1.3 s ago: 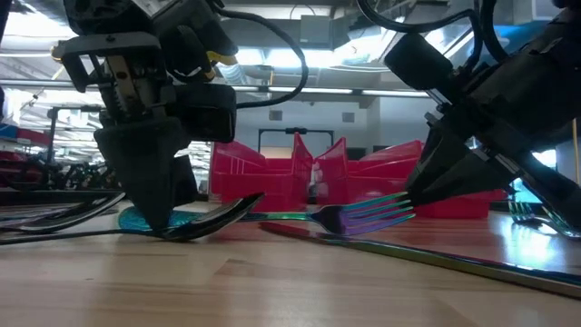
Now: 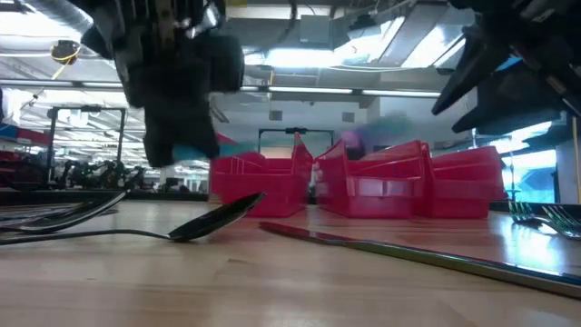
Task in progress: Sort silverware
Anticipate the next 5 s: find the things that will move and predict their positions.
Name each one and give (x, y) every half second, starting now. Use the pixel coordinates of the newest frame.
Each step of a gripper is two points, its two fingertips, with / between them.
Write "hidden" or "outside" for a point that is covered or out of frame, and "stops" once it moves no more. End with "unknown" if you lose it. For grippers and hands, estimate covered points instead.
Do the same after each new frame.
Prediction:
iridescent fork: (295, 143) (287, 133) (280, 123) (272, 113) hidden hidden hidden hidden hidden hidden hidden
robot's left gripper: (214, 156)/(214, 156) (263, 56)/(263, 56) (272, 70)/(272, 70) (253, 112)/(253, 112) (256, 146)/(256, 146) (255, 156)/(258, 154) (260, 151)/(268, 144) (292, 110)/(298, 100) (294, 41)/(297, 29) (196, 101)/(197, 97) (186, 143)/(189, 144)
robot's right gripper: (436, 114)/(452, 130) (433, 84)/(454, 106) (435, 78)/(455, 99) (437, 81)/(457, 101) (440, 84)/(459, 103) (441, 85)/(460, 104) (442, 86)/(461, 105) (437, 80)/(456, 100) outside/(415, 1) stops

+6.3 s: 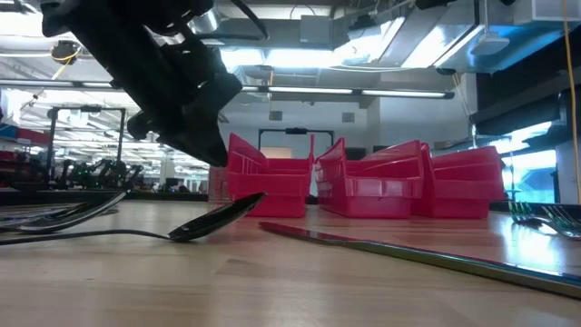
dark metal spoon: (118, 230) (118, 230) (118, 230) (118, 230) (118, 230) (118, 230) (118, 230) (117, 230) (111, 229) (106, 224) (104, 213)
robot's left gripper: (222, 163)/(227, 163) (213, 115)/(216, 112) (146, 102)/(137, 94) (37, 152)/(12, 139) (76, 170)/(60, 162) (97, 171)/(85, 164) (111, 179)/(100, 174) (129, 180)/(120, 175) (130, 180)/(120, 176) (131, 191)/(122, 188) (130, 198)/(123, 198)
robot's right gripper: outside/(421, 3) outside/(400, 12) (356, 37)/(373, 73) (272, 169)/(304, 197) (246, 171)/(280, 204) (235, 182)/(269, 214) (230, 179)/(263, 211) (228, 191)/(253, 216) (201, 199)/(227, 227) (210, 212)/(217, 219) (221, 210)/(221, 210)

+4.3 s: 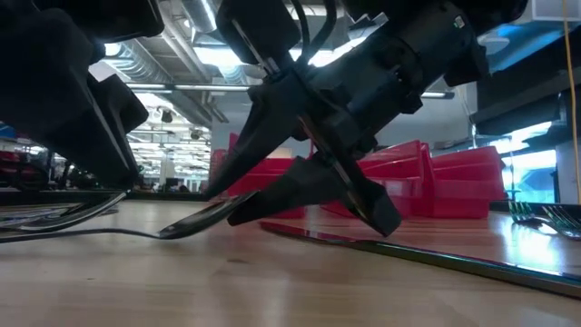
dark metal spoon: (107, 229) (105, 218) (103, 206) (107, 196) (135, 192) (163, 187) (194, 174) (214, 163) (208, 154) (205, 147) (204, 147)
robot's left gripper: (136, 182)/(127, 178) (129, 193)/(120, 191) (123, 214)/(117, 215) (139, 211)/(126, 212) (144, 215)/(129, 220) (157, 213)/(151, 215) (181, 152)/(178, 133) (177, 190)/(170, 170) (170, 198)/(159, 180) (164, 206)/(151, 190) (175, 197)/(168, 182)
robot's right gripper: (205, 205)/(223, 225) (214, 214)/(214, 214) (225, 191)/(225, 191) (231, 168)/(231, 168) (264, 159)/(264, 159) (284, 143)/(284, 143) (316, 124)/(316, 124) (315, 111)/(315, 111) (312, 108)/(312, 108) (304, 100)/(304, 100) (304, 100)/(304, 100)

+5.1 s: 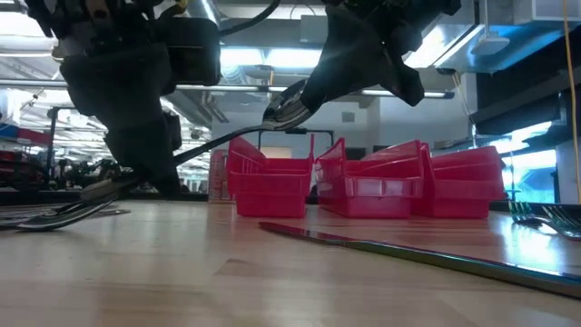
dark metal spoon: (204, 147) (202, 146) (201, 144) (199, 144) (211, 131) (218, 125) (306, 46) (324, 21) (372, 62) (354, 91) (354, 86)
robot's left gripper: (176, 195)/(169, 178) (172, 183)/(171, 179) (177, 178)/(177, 177) (178, 176)/(178, 176) (186, 169)/(186, 169) (193, 161)/(193, 161) (325, 59)/(325, 59) (359, 21)/(359, 21) (395, 74)/(395, 74) (359, 89)/(359, 89) (341, 79)/(341, 79)
robot's right gripper: (304, 100)/(304, 100) (305, 100)/(305, 100) (305, 100)/(305, 100) (306, 100)/(306, 101) (308, 99)/(317, 111) (323, 11)/(335, 36) outside outside outside outside outside

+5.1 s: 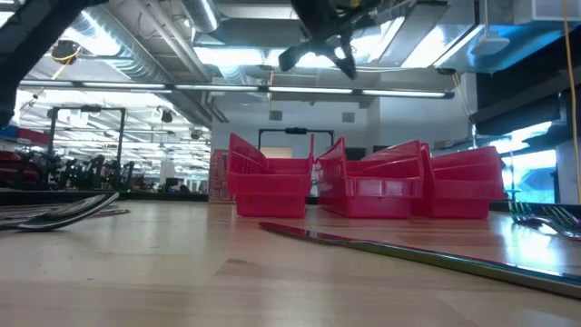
dark metal spoon: (354, 84) (370, 130) (374, 152) (367, 163) hidden hidden hidden hidden hidden hidden hidden
robot's left gripper: (352, 80)/(352, 80) (367, 127)/(367, 127) (381, 140)/(382, 140) (381, 140)/(383, 139) (381, 140)/(382, 139) (391, 123)/(392, 123) (314, 47)/(316, 47) outside outside outside outside
robot's right gripper: outside outside outside outside outside outside outside (405, 2)/(409, 23) outside/(370, 18) outside/(372, 19) (374, 3)/(380, 28)

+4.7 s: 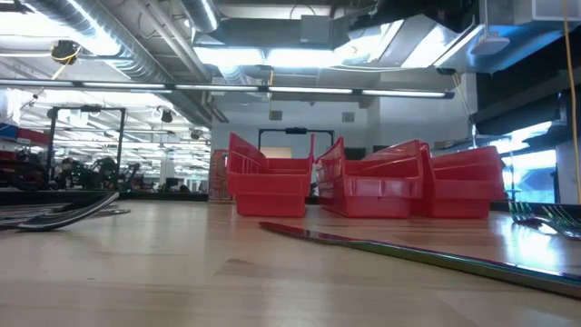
iridescent table knife: (431, 258) (431, 258) (431, 258) (431, 258) (431, 258) (432, 258) (433, 258) (432, 264) (430, 270) stops
robot's left gripper: outside outside (204, 23)/(204, 23) (246, 124)/(246, 124) (295, 190)/(295, 190) (289, 208)/(289, 208) (284, 227)/(284, 227) (270, 242)/(270, 242) (258, 248)/(258, 248) (264, 246)/(264, 246) (265, 246)/(265, 246)
robot's right gripper: outside/(375, 20) outside/(375, 20) (337, 35)/(345, 60) (426, 142)/(417, 162) (395, 141)/(397, 163) (405, 135)/(404, 161) (402, 125)/(403, 159) (492, 151)/(466, 181) outside outside outside/(482, 284)

